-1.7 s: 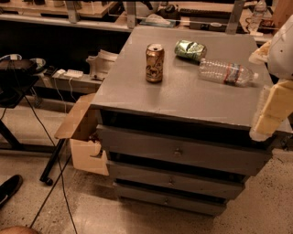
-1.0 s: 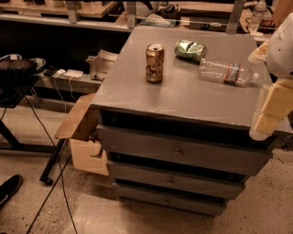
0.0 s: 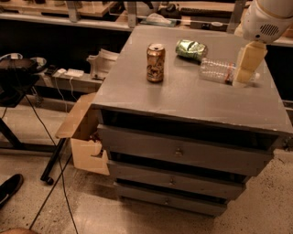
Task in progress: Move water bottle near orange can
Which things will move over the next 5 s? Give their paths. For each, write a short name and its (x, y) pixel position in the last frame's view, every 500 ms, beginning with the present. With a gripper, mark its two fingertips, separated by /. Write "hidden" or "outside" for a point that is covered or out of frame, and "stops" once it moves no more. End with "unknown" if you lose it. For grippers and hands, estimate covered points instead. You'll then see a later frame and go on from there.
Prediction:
clear plastic water bottle: (227, 73) (227, 73) (227, 73) (227, 73) (227, 73) (224, 72) (219, 63) (213, 50) (208, 39) (196, 35) (185, 31)
robot gripper with yellow fingers: (239, 85)/(236, 34) (236, 83)/(237, 37) (234, 85)/(238, 42) (233, 90)/(238, 50) (232, 92)/(238, 60) (229, 84)/(233, 64) (225, 73)/(228, 56) (220, 61)/(224, 44) (215, 51)/(218, 33) (203, 47)/(207, 28) (193, 44)/(197, 25)

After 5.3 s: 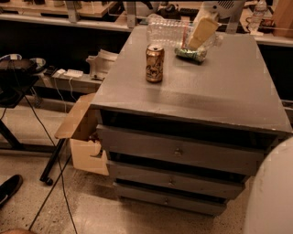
clear plastic water bottle: (183, 35) (176, 57) (168, 75) (165, 80) (163, 82) (166, 81) (169, 77) (167, 80) (161, 92) stops
robot gripper with yellow fingers: (191, 48)/(195, 28) (185, 68)/(187, 50) (178, 84)/(180, 66) (175, 89)/(177, 72) (173, 90)/(174, 74) (175, 88)/(177, 72) (178, 85)/(180, 69) (178, 87)/(179, 64) (179, 99)/(179, 51) (191, 97)/(194, 51) (203, 96)/(208, 50)

